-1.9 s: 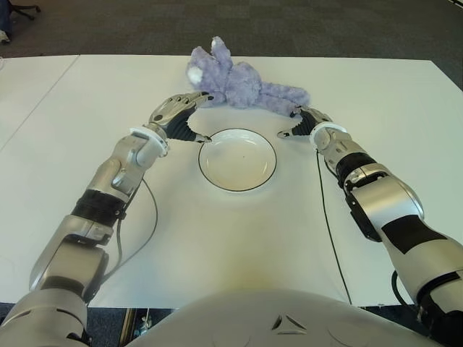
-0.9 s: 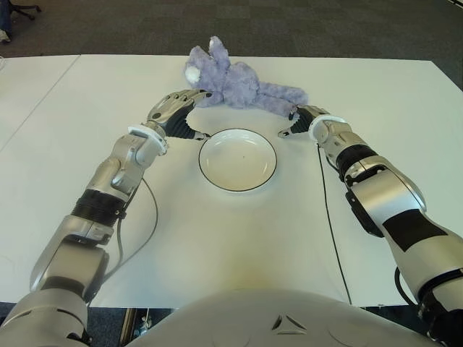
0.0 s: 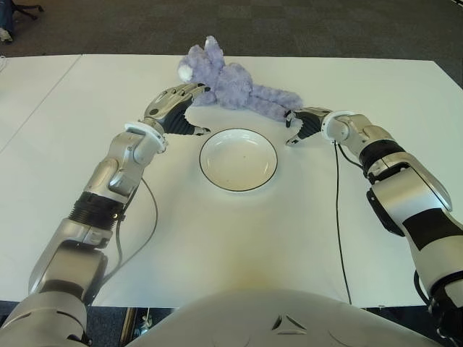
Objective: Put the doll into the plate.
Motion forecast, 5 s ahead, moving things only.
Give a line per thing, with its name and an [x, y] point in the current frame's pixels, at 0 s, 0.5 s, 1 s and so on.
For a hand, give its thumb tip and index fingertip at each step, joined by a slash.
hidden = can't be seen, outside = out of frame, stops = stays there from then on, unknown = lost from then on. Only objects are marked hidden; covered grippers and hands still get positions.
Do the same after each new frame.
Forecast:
purple plush doll: [231, 84] [230, 87] [233, 93] [238, 99] [243, 104] [247, 107] [254, 111] [259, 113] [261, 114] [263, 114] [266, 114]
left robot hand: [210, 131]/[209, 89] [209, 126]/[206, 80] [208, 124]/[203, 80] [205, 124]/[200, 78] [202, 122]/[196, 76] [201, 121]/[195, 75] [201, 121]/[195, 75] [200, 122]/[195, 76] [198, 122]/[194, 77] [197, 123]/[193, 78] [195, 124]/[191, 80]
right robot hand: [287, 144]/[286, 116] [296, 157]/[282, 124] [305, 169]/[282, 135] [318, 181]/[288, 147] [331, 193]/[294, 156] [338, 199]/[299, 161] [349, 206]/[305, 168] [354, 210]/[309, 172] [357, 211]/[312, 173] [358, 211]/[314, 173] [355, 182]/[303, 140]

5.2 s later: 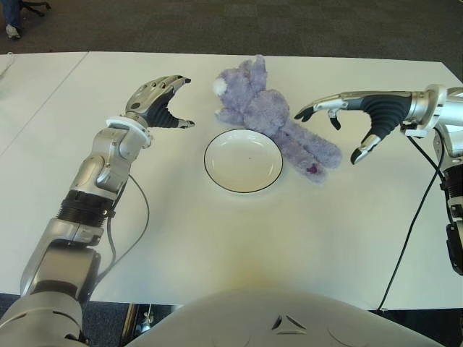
left robot hand: [194, 124]/[190, 81] [193, 119]/[190, 75] [192, 116]/[189, 73] [208, 87]/[198, 41] [229, 59]/[215, 16] [249, 68]/[234, 30] [250, 89]/[236, 58] [249, 108]/[237, 80] [241, 119]/[236, 92] [241, 120]/[239, 94] [242, 121]/[241, 94]
right robot hand: [353, 163]/[295, 118] [366, 111]/[305, 59] [374, 82]/[312, 30] [335, 58]/[299, 34] [285, 74]/[284, 53] [276, 89]/[283, 67] [278, 91]/[289, 70] [281, 104]/[290, 86] [281, 111]/[287, 95] [282, 113]/[287, 98] [283, 112]/[290, 94]

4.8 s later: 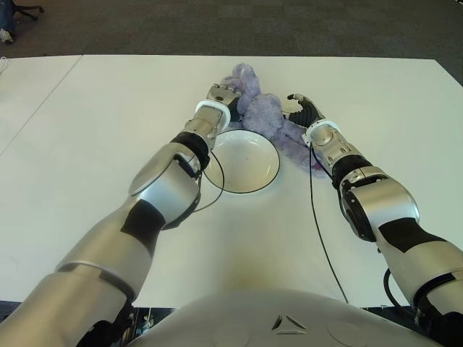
purple plush doll: [265, 117] [268, 117] [268, 117] [268, 117] [268, 117] [266, 118] [261, 117] [263, 113] [264, 110] [269, 105] [281, 88]
left robot hand: [242, 121]/[240, 94] [242, 121]/[241, 95] [242, 121]/[242, 95] [242, 121]/[242, 95] [242, 121]/[242, 95] [241, 122]/[240, 95] [237, 123]/[237, 96] [238, 118]/[238, 93] [238, 113]/[239, 91] [241, 109]/[242, 87] [247, 96]/[248, 74]
right robot hand: [283, 114]/[288, 97] [284, 109]/[292, 88] [301, 95]/[307, 75] [292, 110]/[293, 92] [276, 127]/[285, 106] [267, 139]/[281, 114] [260, 137]/[276, 113] [263, 132]/[279, 108] [265, 128]/[281, 103] [273, 123]/[288, 96] [289, 105]/[303, 73]

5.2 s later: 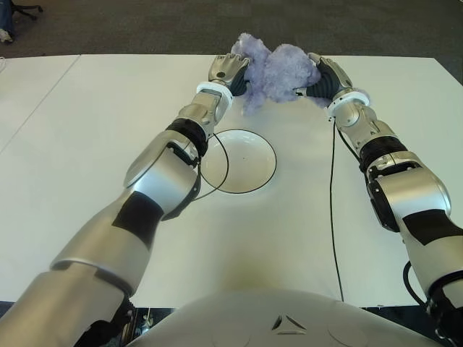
purple plush doll: [286, 76] [292, 56] [301, 37] [298, 32] [289, 49] [271, 78] [260, 94] [253, 106] [248, 122] [249, 136] [252, 149]
left robot hand: [249, 86]/[250, 63] [253, 71]/[256, 51] [259, 55]/[264, 34] [257, 45]/[264, 25] [246, 53]/[258, 34] [244, 68]/[258, 49] [241, 76]/[256, 57] [241, 83]/[255, 67] [239, 88]/[254, 74] [238, 86]/[253, 73] [238, 82]/[253, 67]
right robot hand: [295, 91]/[309, 56] [306, 65]/[318, 24] [319, 42]/[332, 1] [319, 38]/[336, 2] [304, 64]/[319, 15] [289, 86]/[297, 42] [281, 99]/[284, 58] [276, 111]/[277, 73] [272, 129]/[272, 96] [274, 148]/[274, 120] [280, 167]/[279, 143]

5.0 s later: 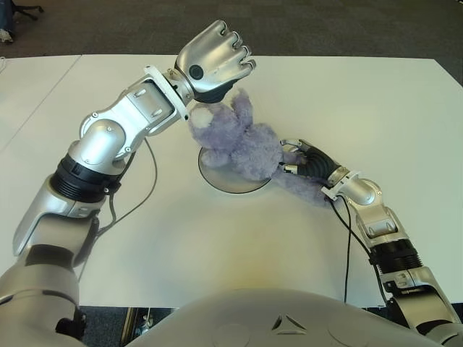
left robot hand: [238, 82]/[253, 67] [239, 78]/[255, 63] [241, 77]/[257, 63] [241, 77]/[256, 62] [240, 77]/[255, 61] [241, 69]/[255, 54] [241, 71]/[254, 54] [240, 67]/[254, 50] [223, 49]/[221, 31] [195, 23]/[166, 5] [189, 37]/[153, 11]
right robot hand: [280, 167]/[279, 143] [281, 173]/[281, 150] [281, 176]/[282, 152] [282, 164]/[279, 143] [284, 152]/[276, 134] [289, 135]/[279, 117] [296, 117]/[285, 106] [297, 113]/[286, 103] [309, 94]/[306, 77] [331, 67]/[342, 40] [335, 59]/[351, 33]

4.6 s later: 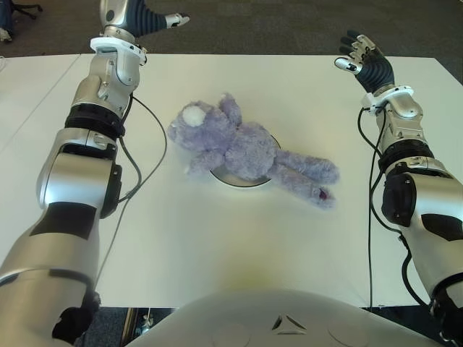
left robot hand: [189, 18]/[156, 0] [189, 42]/[152, 14] [190, 63]/[153, 29] [192, 80]/[158, 49] [193, 97]/[163, 69] [194, 108]/[167, 84] [191, 110]/[168, 94] [186, 114]/[169, 102] [184, 119]/[171, 102] stops
right robot hand: [336, 62]/[349, 33] [335, 59]/[352, 33] [332, 64]/[352, 42] [326, 82]/[346, 62] [320, 100]/[341, 81] [316, 112]/[336, 96] [311, 114]/[329, 101] [305, 117]/[325, 103] [304, 118]/[329, 104] stops

